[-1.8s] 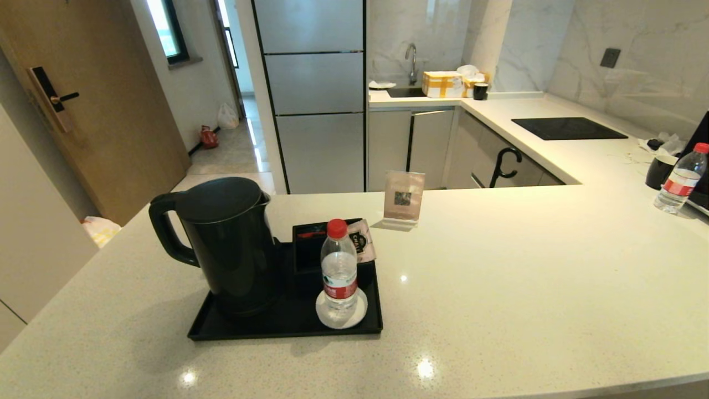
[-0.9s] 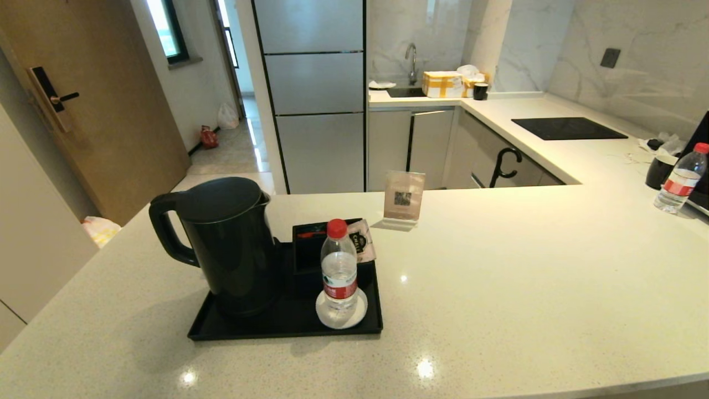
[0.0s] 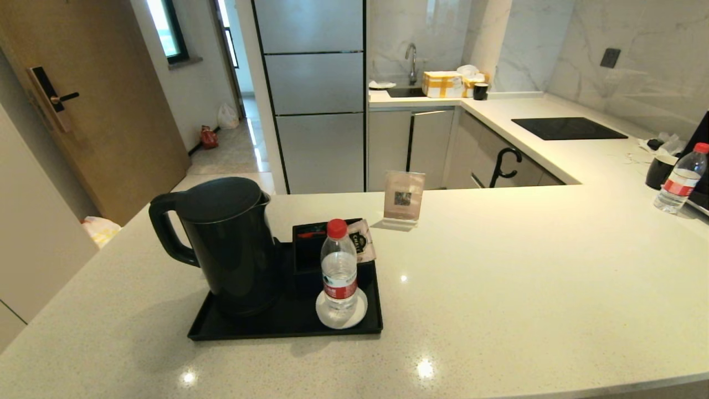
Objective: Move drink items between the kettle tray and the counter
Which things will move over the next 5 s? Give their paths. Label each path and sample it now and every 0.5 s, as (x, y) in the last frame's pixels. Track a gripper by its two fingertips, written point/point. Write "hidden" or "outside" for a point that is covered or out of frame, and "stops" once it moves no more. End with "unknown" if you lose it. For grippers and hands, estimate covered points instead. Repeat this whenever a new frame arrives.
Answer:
robot's left gripper: outside outside outside outside outside (68, 290)/(71, 289) (141, 247)/(153, 246) (138, 239)/(182, 238) (132, 231)/(188, 230) (128, 219)/(187, 220) (131, 213)/(187, 220)

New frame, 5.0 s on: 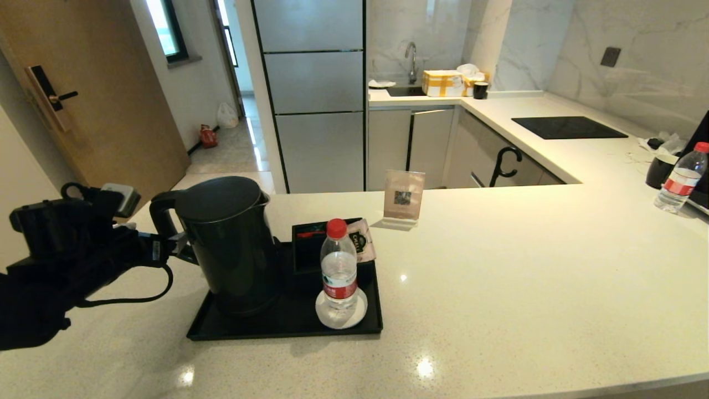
black electric kettle: (224, 244) (224, 244) (225, 243) (226, 240) (225, 236) (220, 229) (187, 224) (139, 235) (114, 252) stops
robot's left gripper: (131, 213)/(187, 220) (137, 204)/(189, 213) (146, 201)/(196, 209) (162, 198)/(191, 202) (171, 196)/(183, 198) (167, 186)/(179, 187) (126, 177)/(140, 177) (68, 201)/(83, 200) (63, 212)/(76, 212) (67, 232)/(79, 232) (78, 239)/(90, 240)

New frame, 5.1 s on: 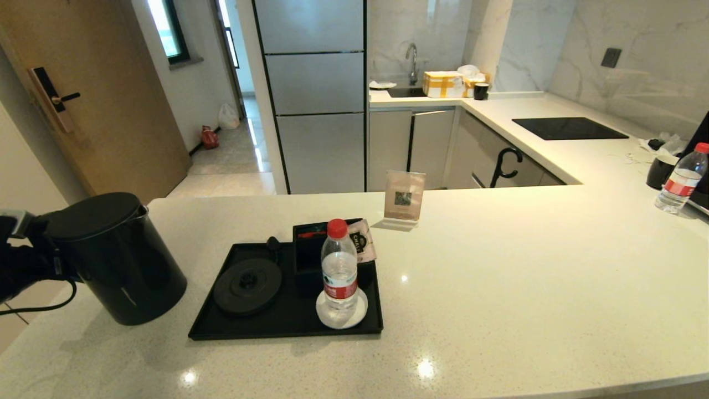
black electric kettle: (113, 257) (125, 252) (133, 250) stops
robot's left gripper: (78, 239)/(91, 240) (79, 239)/(109, 242) (70, 234)/(113, 238) (57, 233)/(108, 236) (40, 241)/(97, 242) (5, 253)/(58, 249) outside outside outside outside outside

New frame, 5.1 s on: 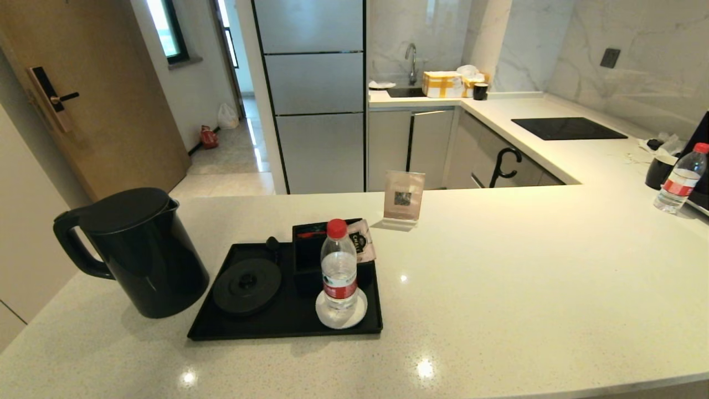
robot's right gripper: outside outside outside outside outside outside outside (571, 285)/(573, 285) (419, 292)/(421, 292) (361, 287)/(373, 280) (325, 295)/(360, 274)

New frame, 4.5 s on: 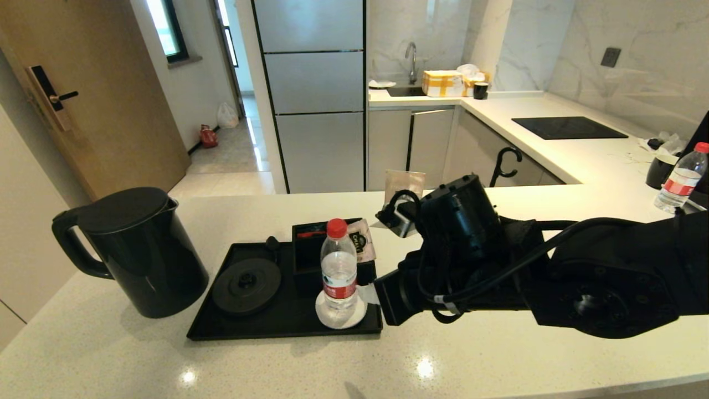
water bottle with red cap: (339, 273) (339, 273) (339, 273) (339, 272) (342, 271) (344, 260) (392, 238) (452, 233) (466, 243) stops
robot's right gripper: (357, 288)/(371, 280) (323, 294)/(360, 273) (309, 263)/(355, 244) (311, 252)/(358, 233) (318, 252)/(352, 238) (322, 247)/(347, 237) (381, 191)/(408, 186) (438, 213)/(462, 211) (445, 224)/(476, 222) (446, 232)/(487, 228) (459, 246)/(508, 240)

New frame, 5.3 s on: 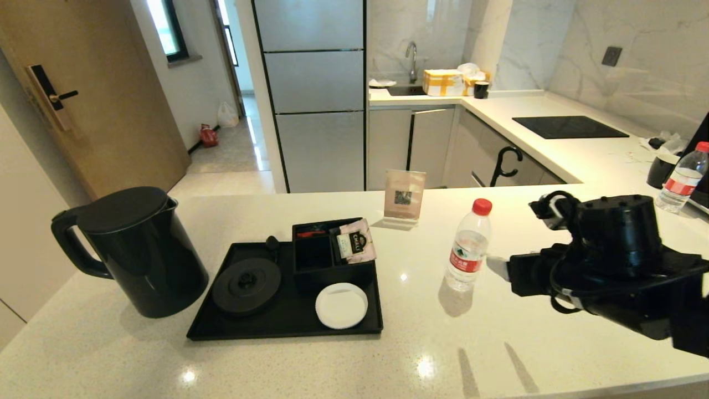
robot's left gripper: outside outside outside outside outside outside outside outside outside (24, 270)/(28, 270) (22, 262)/(33, 260)
robot's right gripper: (486, 252)/(527, 246) (574, 244)/(575, 244) outside outside outside outside stops

